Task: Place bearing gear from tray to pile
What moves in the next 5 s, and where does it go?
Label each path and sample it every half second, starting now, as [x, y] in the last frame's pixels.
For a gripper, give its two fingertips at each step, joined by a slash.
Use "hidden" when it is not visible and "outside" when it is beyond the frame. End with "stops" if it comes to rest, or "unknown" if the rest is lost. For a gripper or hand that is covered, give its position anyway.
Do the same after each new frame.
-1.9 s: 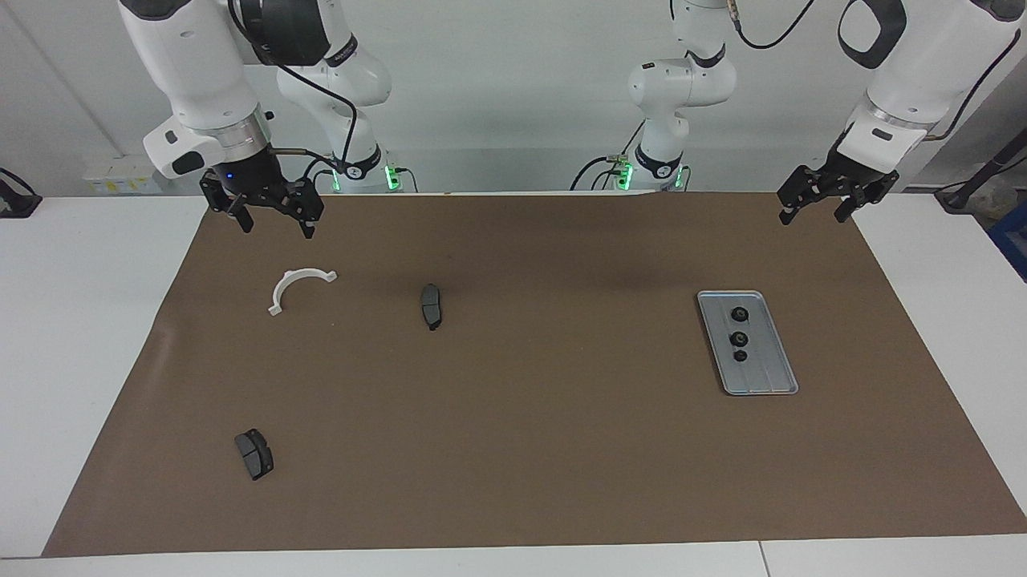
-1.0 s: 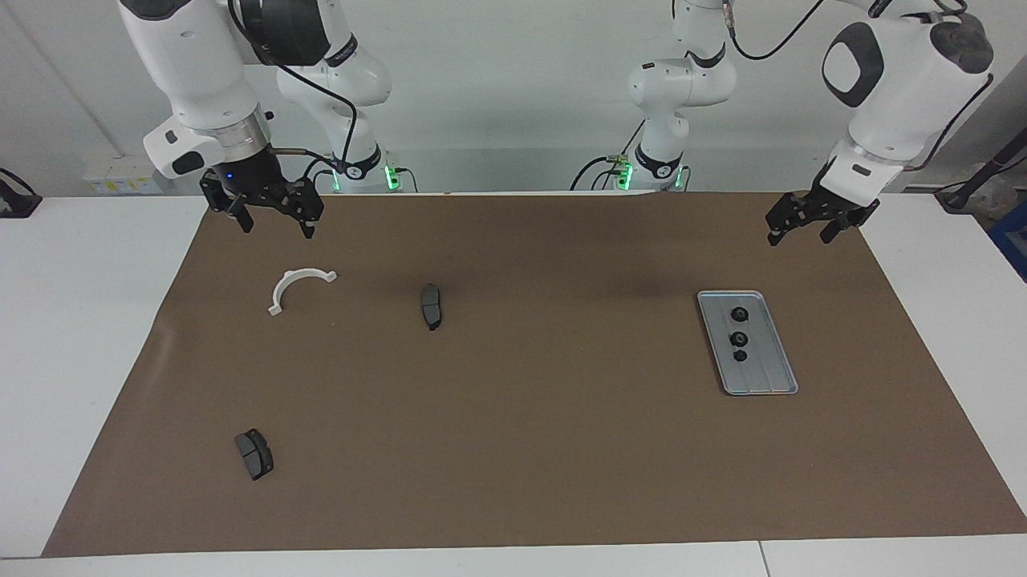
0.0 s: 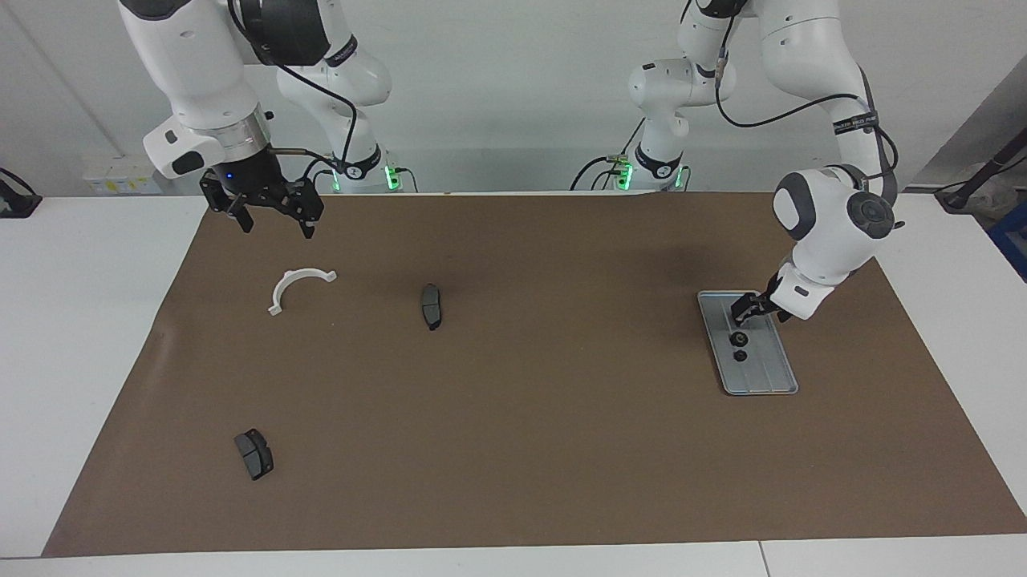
black bearing gear: [740, 314] [740, 314] [740, 314] [740, 314] [743, 319] [694, 311] [572, 306] [565, 323] stops
robot's left gripper: [741, 324]/[781, 319] [726, 319]/[761, 315] [728, 319]/[751, 316] [731, 318]/[746, 316] [738, 325]/[753, 323] [624, 305]/[639, 300] [566, 310]/[581, 305] [551, 316]/[584, 304] [577, 315]/[615, 299] [690, 302]/[728, 287] [761, 302]/[800, 291]
robot's right gripper: [250, 228]/[307, 234] [250, 228]/[307, 234] [250, 228]/[307, 234] [250, 228]/[307, 234] [250, 228]/[307, 234] [256, 228]/[313, 233] [257, 230]/[314, 235] [288, 239]/[343, 245] [360, 255]/[412, 260] [439, 281]/[488, 284] [491, 305]/[538, 304]

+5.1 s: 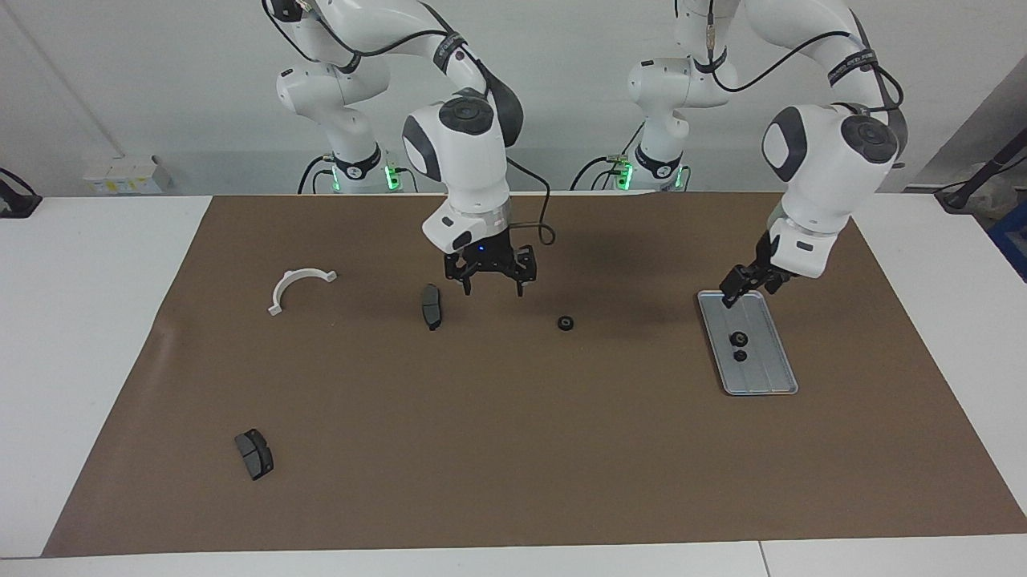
black bearing gear: [565, 324] [565, 324] [565, 324] [565, 324] [565, 324] [564, 323] [541, 330] [502, 325] [463, 322] [372, 330] [309, 347]
small black bearing gear: [740, 356] [740, 356] [740, 356] [740, 356] [740, 356] [740, 356] [740, 356] [740, 356] [738, 356] [710, 351] [617, 332]
robot's left gripper: [766, 302]/[806, 292] [753, 332]/[791, 322] [748, 351]/[789, 348] [727, 359]/[760, 360] [730, 359]/[757, 360] [729, 358]/[751, 358] [732, 358]/[746, 358] [735, 358]/[746, 358] [738, 360]/[749, 359] [664, 341]/[673, 336] [588, 329]/[594, 321]
robot's right gripper: [496, 308]/[543, 308] [532, 318]/[574, 319] [544, 321]/[585, 320] [548, 321]/[583, 320] [553, 324]/[581, 322] [556, 326]/[573, 325] [541, 337]/[557, 336] [481, 322]/[499, 322] [398, 322]/[415, 324] [322, 334]/[340, 337] [265, 350]/[283, 352]

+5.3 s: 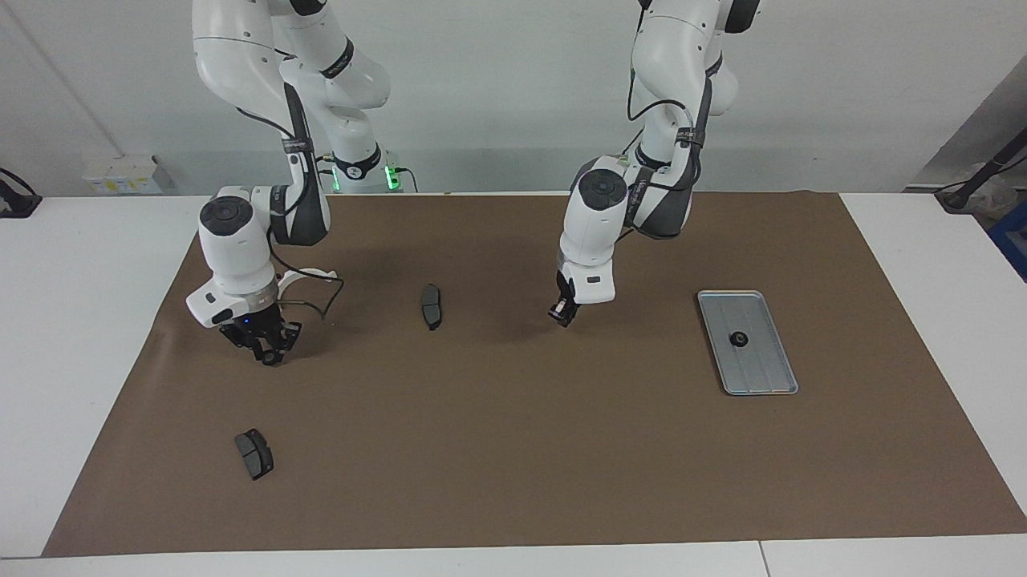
small black bearing gear: [560, 321] [562, 324] [562, 324] [562, 324] [562, 324] [562, 324] [562, 324] [562, 324] [560, 326] [557, 330] [460, 374]
black bearing gear: [738, 338] [738, 338] [738, 338] [738, 338] [738, 338] [738, 338] [738, 338] [738, 338] [738, 338] [738, 338] [712, 337]
robot's left gripper: [565, 326]/[571, 318] [556, 331]/[573, 308] [606, 346]/[628, 320] [703, 358]/[729, 338] [740, 349]/[773, 341] [733, 343]/[758, 340] [731, 341]/[752, 338] [732, 340]/[750, 338] [733, 341]/[748, 339] [735, 343]/[750, 341] [708, 342]/[722, 338]
robot's right gripper: [260, 357]/[278, 359] [245, 353]/[288, 356] [299, 350]/[345, 356] [398, 330]/[443, 336] [489, 320]/[534, 326] [531, 325]/[573, 330] [549, 318]/[580, 321] [547, 320]/[574, 323] [556, 325]/[567, 326] [541, 340]/[552, 341] [438, 382]/[451, 383]

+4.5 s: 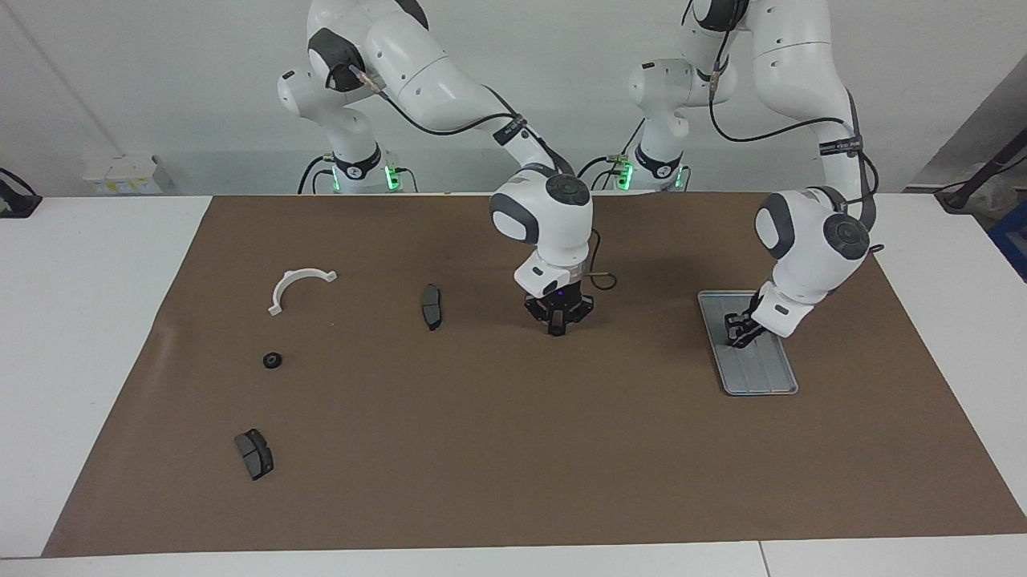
small black bearing gear: [557, 330] [457, 375] [394, 398] [353, 412] stops
black bearing gear: [738, 338] [712, 337] [639, 320] [572, 307] [549, 311] [550, 314] [552, 322] [552, 322] [552, 322] [552, 322] [482, 325]
robot's left gripper: [735, 343]/[750, 341] [706, 341]/[720, 338] [617, 310]/[630, 303] [561, 314]/[573, 308] [544, 315]/[558, 308] [554, 315]/[578, 301] [687, 298]/[714, 286] [762, 282]/[791, 274] [789, 248]/[825, 239] [770, 245]/[811, 238] [768, 245]/[815, 237]
robot's right gripper: [539, 341]/[550, 343] [435, 382]/[448, 384] [364, 398]/[376, 399] [321, 399]/[363, 402] [341, 395]/[388, 396] [390, 378]/[438, 379] [474, 344]/[520, 344] [530, 317]/[573, 316] [534, 328]/[568, 327] [545, 327]/[561, 326] [519, 337]/[536, 337]

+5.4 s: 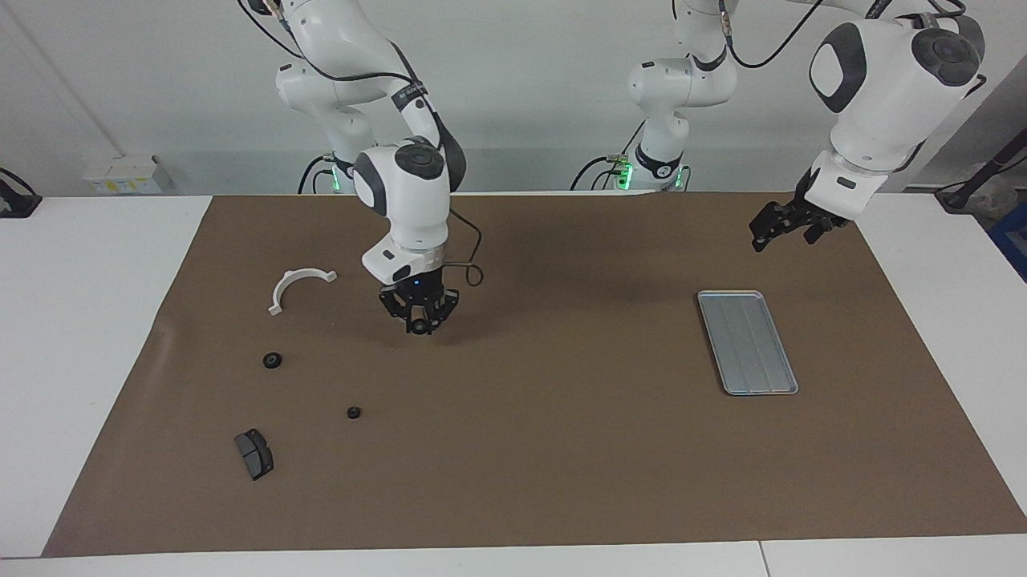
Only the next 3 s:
black bearing gear: [419, 327] [358, 330] [340, 333] stops
robot's right gripper: [413, 331]/[431, 333] [353, 335]/[370, 334] [309, 334]/[351, 333] [291, 312]/[340, 315] [256, 265]/[314, 270] [242, 246]/[302, 251] [224, 211]/[283, 219]

